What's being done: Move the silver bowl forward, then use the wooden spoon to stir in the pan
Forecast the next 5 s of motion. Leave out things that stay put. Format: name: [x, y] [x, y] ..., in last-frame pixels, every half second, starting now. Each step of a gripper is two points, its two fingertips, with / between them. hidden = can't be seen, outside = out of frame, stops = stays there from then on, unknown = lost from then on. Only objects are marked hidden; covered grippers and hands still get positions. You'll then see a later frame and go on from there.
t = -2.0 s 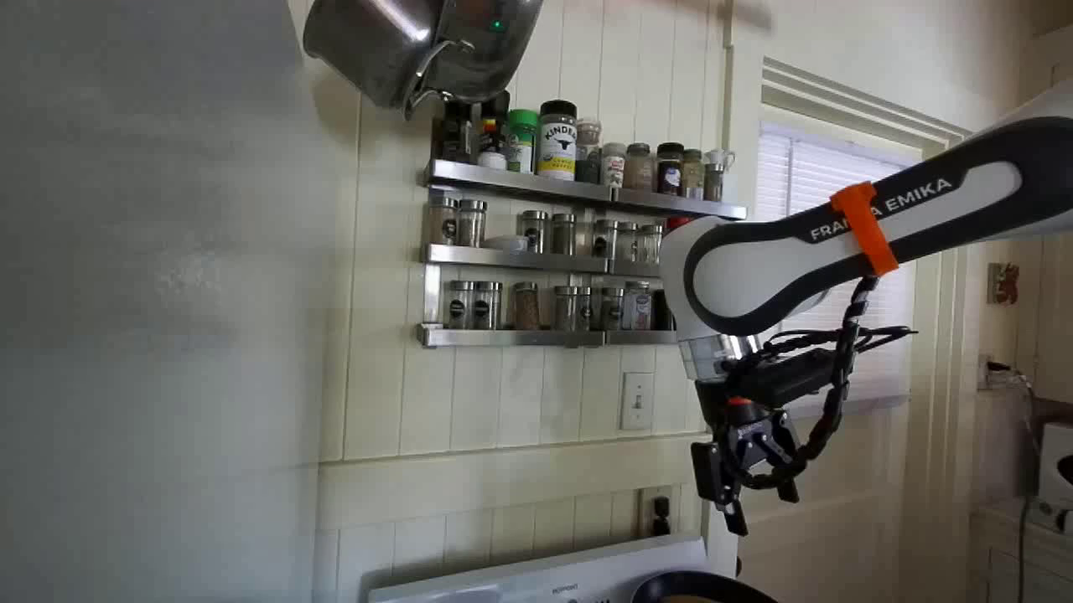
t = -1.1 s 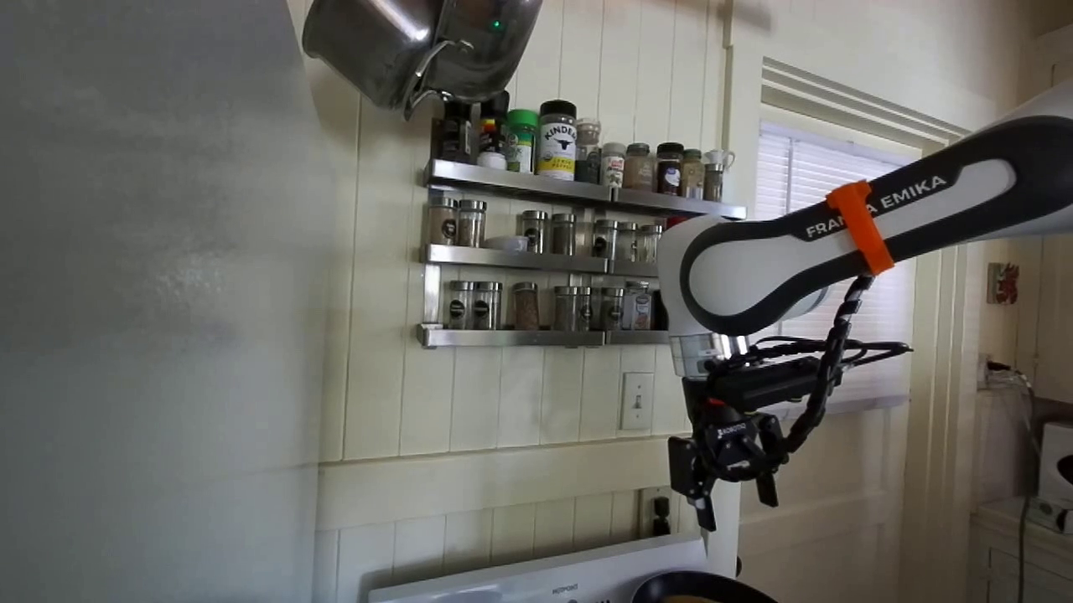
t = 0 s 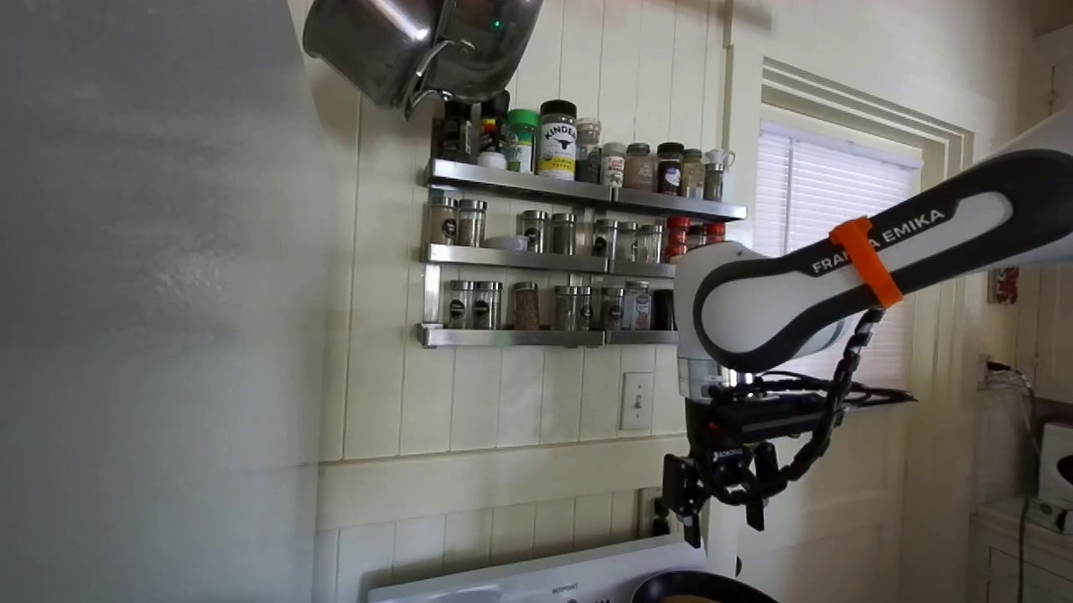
gripper: [754, 526]/[697, 543] outside outside outside [674, 577]/[618, 600] outside outside outside outside outside outside

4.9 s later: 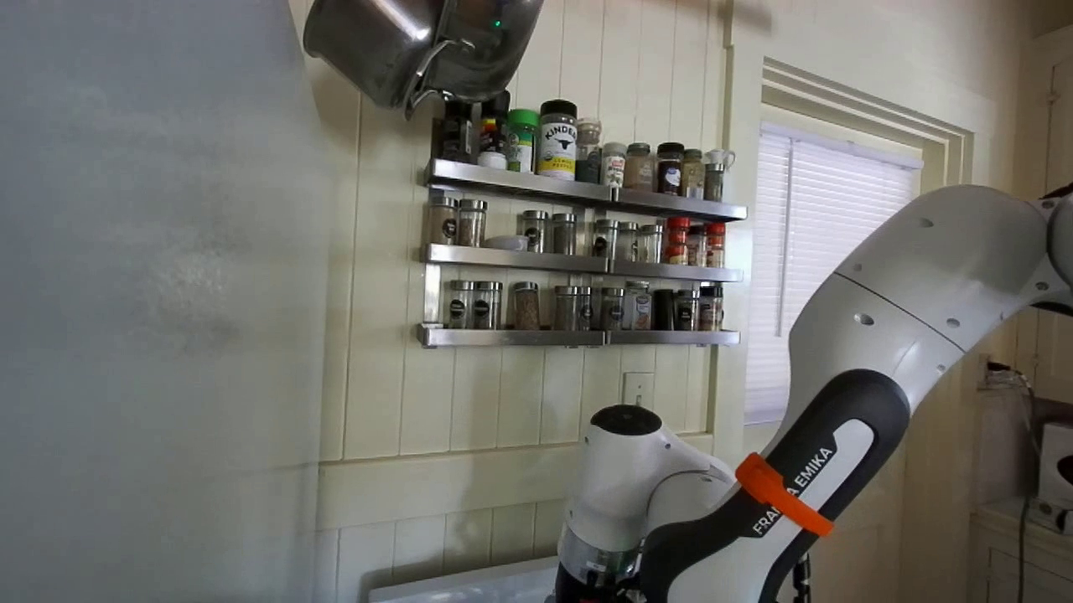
silver bowl: hidden hidden [567, 601] hidden hidden hidden [524, 601] hidden hidden hidden hidden

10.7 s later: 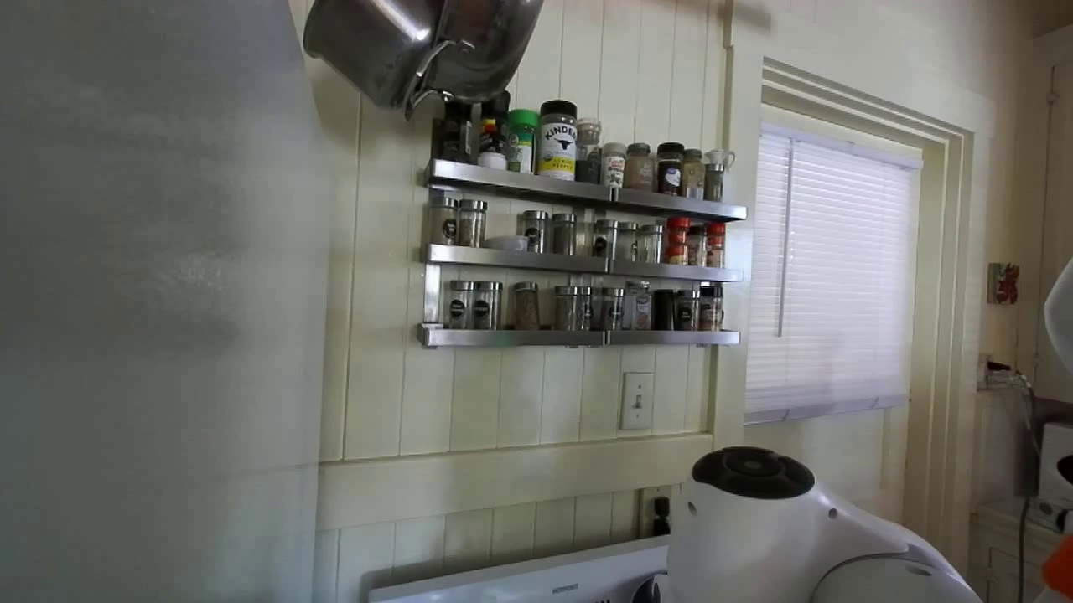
gripper: outside outside outside outside outside outside outside outside [709, 569]/outside [803, 541]/[763, 571] [824, 533]/[784, 560]

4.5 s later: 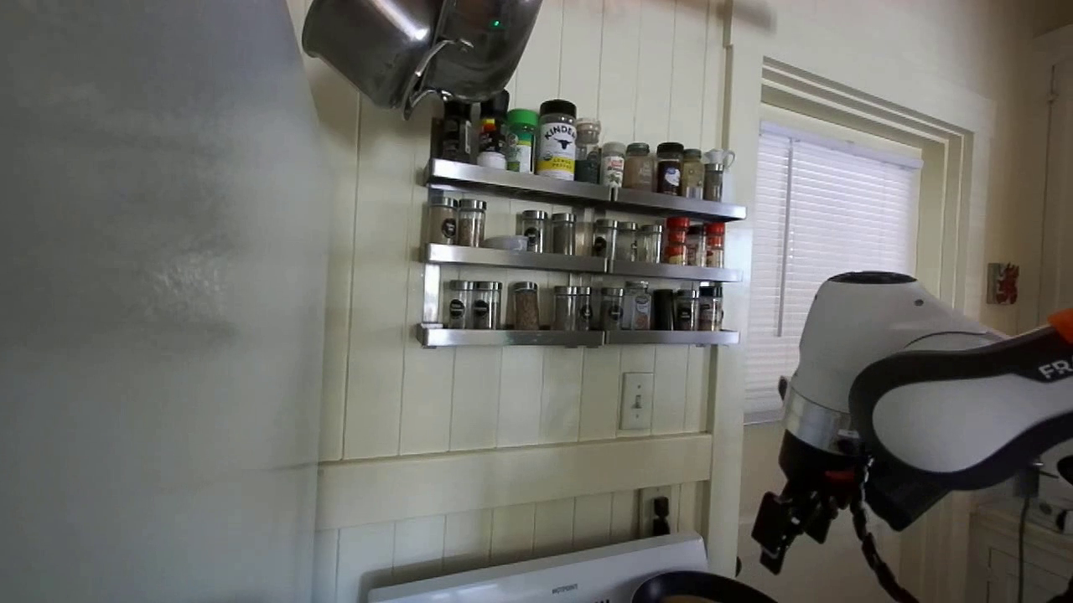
gripper: [810, 538]/[769, 568] [824, 533]/[784, 560] [824, 533]/[784, 561] [807, 495]/[783, 526] [778, 486]/[776, 517] [783, 516]/[787, 549] [793, 523]/[798, 557] [813, 574]/outside [804, 585]/outside [776, 572]/outside [759, 580]/outside

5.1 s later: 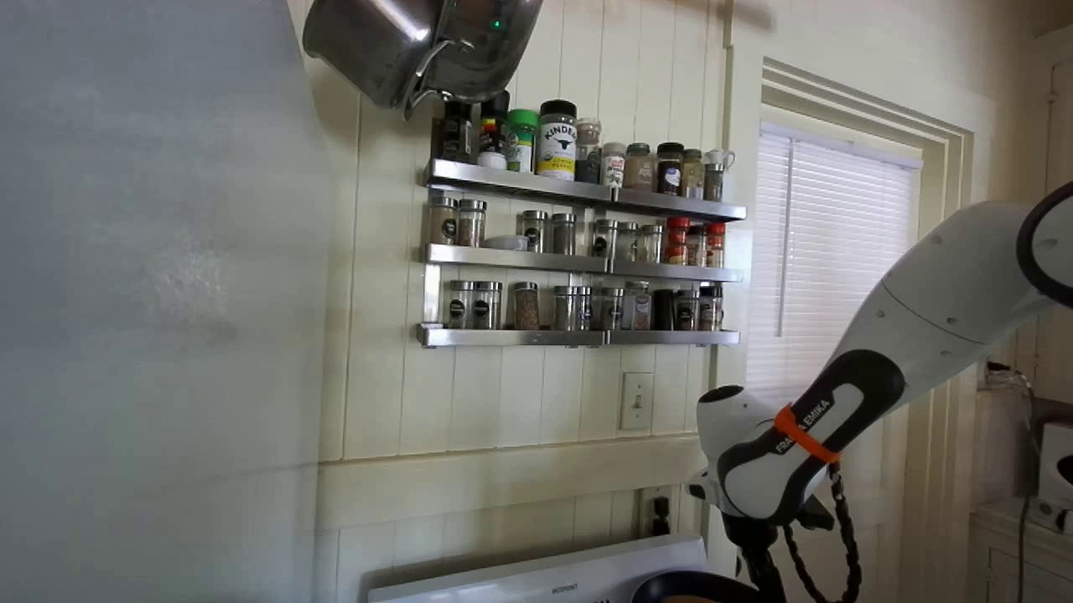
wooden spoon: [704, 600] [704, 600] [704, 600] [711, 600] [727, 597] [748, 580] [760, 570] [761, 573] [751, 577] [722, 583] [709, 590]
gripper: [758, 582]/outside [757, 586]/outside [757, 601]/outside outside outside [790, 553]/[798, 563] [798, 539]/[808, 550] [799, 542]/[808, 553] [794, 539]/[804, 549] [751, 544]/[761, 553] [734, 554]/[743, 563]

